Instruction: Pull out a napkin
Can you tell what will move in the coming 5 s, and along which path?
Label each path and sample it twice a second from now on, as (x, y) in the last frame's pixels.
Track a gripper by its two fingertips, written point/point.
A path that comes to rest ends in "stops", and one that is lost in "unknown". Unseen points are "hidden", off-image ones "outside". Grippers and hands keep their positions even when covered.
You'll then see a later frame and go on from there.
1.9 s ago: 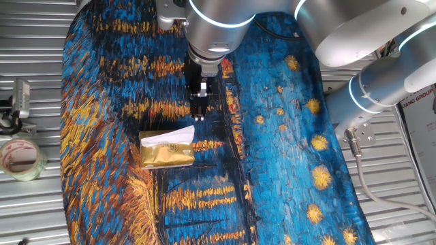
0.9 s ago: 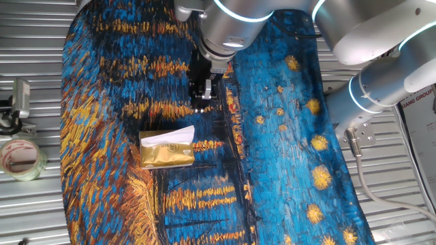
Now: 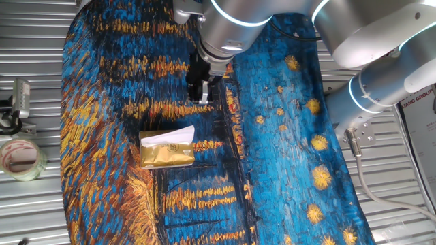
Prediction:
gripper: (190, 98)/(190, 98) (188, 103)/(188, 103) (188, 107)/(188, 103) (188, 112)/(188, 105) (188, 116)/(187, 109) (186, 123)/(186, 115) (184, 126)/(183, 118) (180, 129)/(179, 122) (176, 132)/(176, 125) (173, 134)/(173, 127) (172, 136)/(172, 129)

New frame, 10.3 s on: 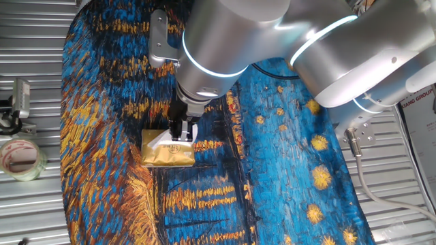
gripper: (173, 130)/(173, 130) (173, 129)/(173, 129) (174, 128)/(174, 128) (176, 127)/(176, 127) (177, 125)/(177, 125) (178, 124)/(178, 124) (179, 122)/(179, 122) (181, 121)/(181, 121) (182, 120)/(182, 120) stops

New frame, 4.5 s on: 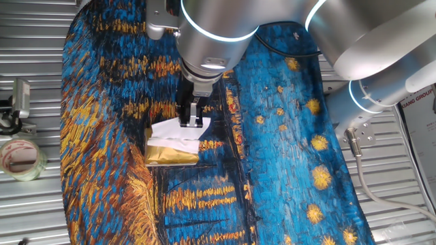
white napkin: (178, 135) (179, 134) (179, 133) (179, 132) (179, 130) (181, 126) (183, 121) (185, 119) (189, 115) (190, 112) (194, 109)
gripper: (183, 118)/(183, 118) (184, 118)/(184, 118) (184, 118)/(184, 118) (183, 119)/(183, 119) (186, 114)/(186, 114) (186, 114)/(186, 114) (186, 112)/(186, 112) (188, 109)/(188, 109) (193, 102)/(193, 102) (194, 100)/(194, 100) (198, 94)/(198, 94)

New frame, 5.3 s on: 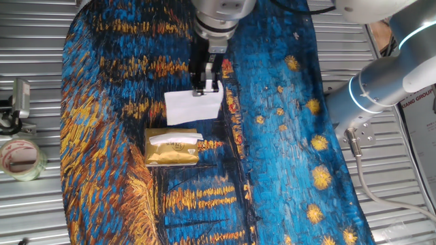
white napkin: (193, 105) (188, 105) (182, 104) (182, 101) (182, 97) (182, 93) (183, 90) stops
gripper: (194, 92)/(194, 92) (194, 91)/(194, 91) (187, 90)/(187, 90) (188, 83)/(188, 83) (188, 77)/(188, 77) (188, 76)/(188, 76) (189, 75)/(189, 75) (188, 75)/(188, 75) (189, 75)/(189, 75) (189, 73)/(189, 73) (190, 76)/(189, 69)

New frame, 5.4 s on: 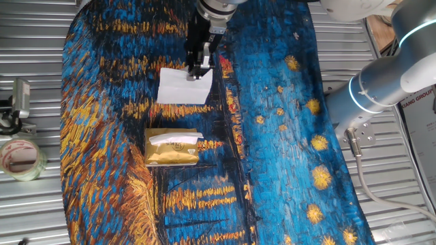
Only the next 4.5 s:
gripper: (190, 76)/(189, 69) (192, 80)/(189, 63) (191, 78)/(190, 67) (191, 73)/(191, 72) (192, 80)/(189, 65) (194, 84)/(189, 58) (194, 84)/(189, 58) (194, 83)/(189, 61) (191, 76)/(190, 70) (191, 75)/(190, 71)

